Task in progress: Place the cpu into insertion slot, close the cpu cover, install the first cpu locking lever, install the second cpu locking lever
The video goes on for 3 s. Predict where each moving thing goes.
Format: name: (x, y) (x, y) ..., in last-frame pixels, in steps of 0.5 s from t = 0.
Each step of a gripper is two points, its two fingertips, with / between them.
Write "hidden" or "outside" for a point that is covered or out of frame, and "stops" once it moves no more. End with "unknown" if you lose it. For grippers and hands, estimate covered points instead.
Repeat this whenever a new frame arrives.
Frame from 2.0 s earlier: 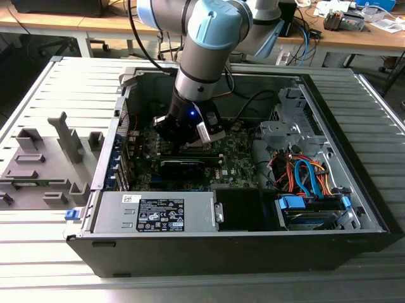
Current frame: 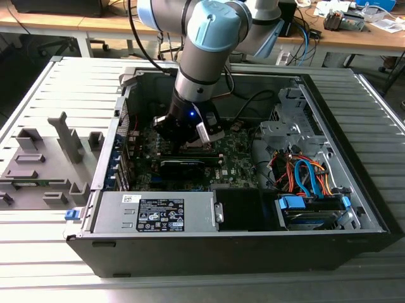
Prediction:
gripper: (176, 151)/(175, 151) (176, 149)/(175, 149) (176, 144)/(176, 144) (178, 141)/(178, 141) (187, 140)/(186, 140) (188, 134)/(187, 134) (188, 129)/(188, 129)

